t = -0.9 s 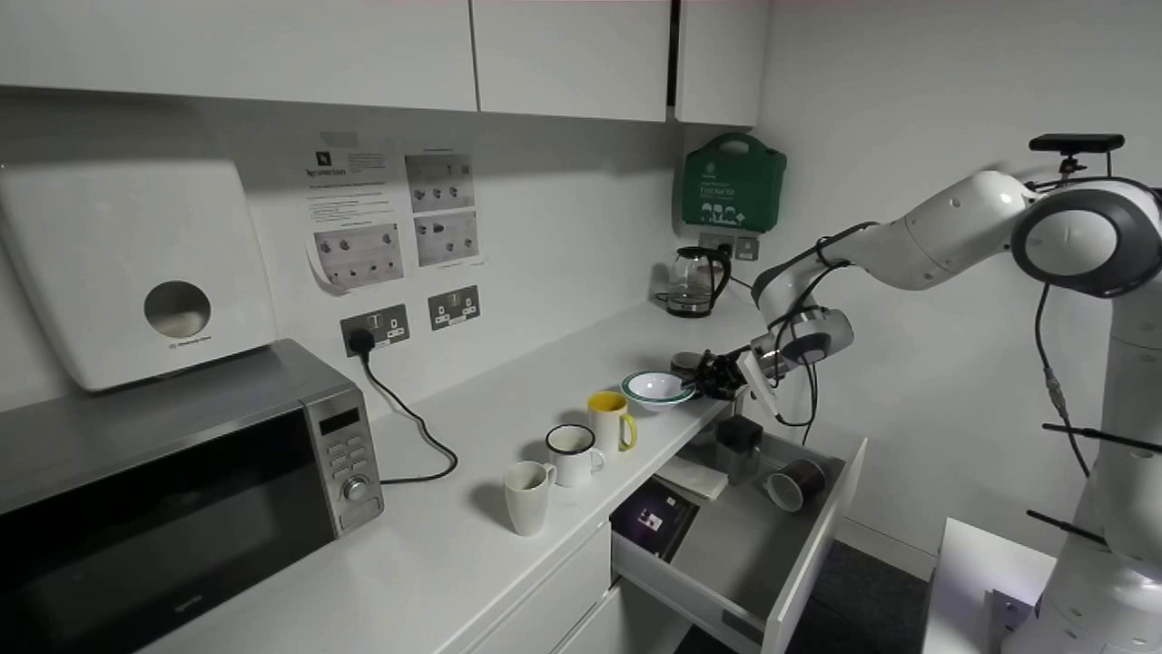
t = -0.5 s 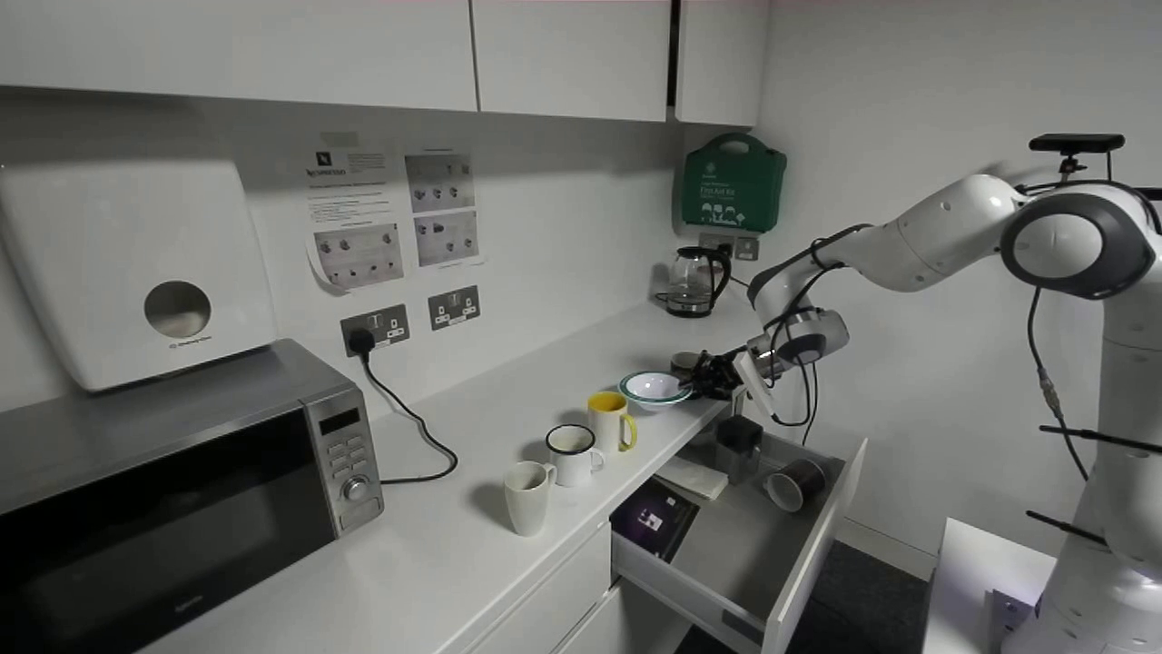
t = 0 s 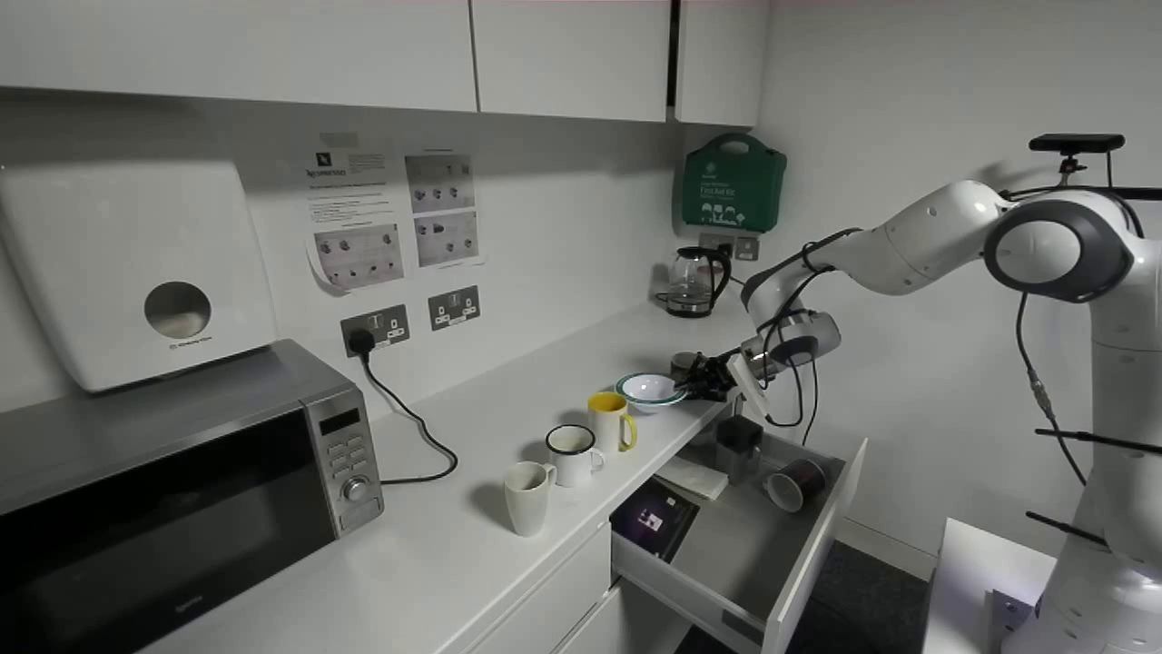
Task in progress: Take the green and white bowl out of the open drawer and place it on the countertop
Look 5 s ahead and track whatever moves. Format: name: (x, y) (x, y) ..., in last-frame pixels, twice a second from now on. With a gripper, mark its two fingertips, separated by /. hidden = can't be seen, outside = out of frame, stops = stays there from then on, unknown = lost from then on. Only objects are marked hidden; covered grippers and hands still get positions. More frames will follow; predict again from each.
gripper: (678, 396)/(675, 391) (674, 399)/(671, 394) (671, 400)/(668, 395) (676, 408)/(665, 391) (683, 411)/(664, 382) (683, 411)/(664, 383) (701, 415)/(681, 387) (742, 425)/(717, 404) (776, 448)/(751, 441) (808, 466)/(794, 476) (813, 459)/(804, 473)

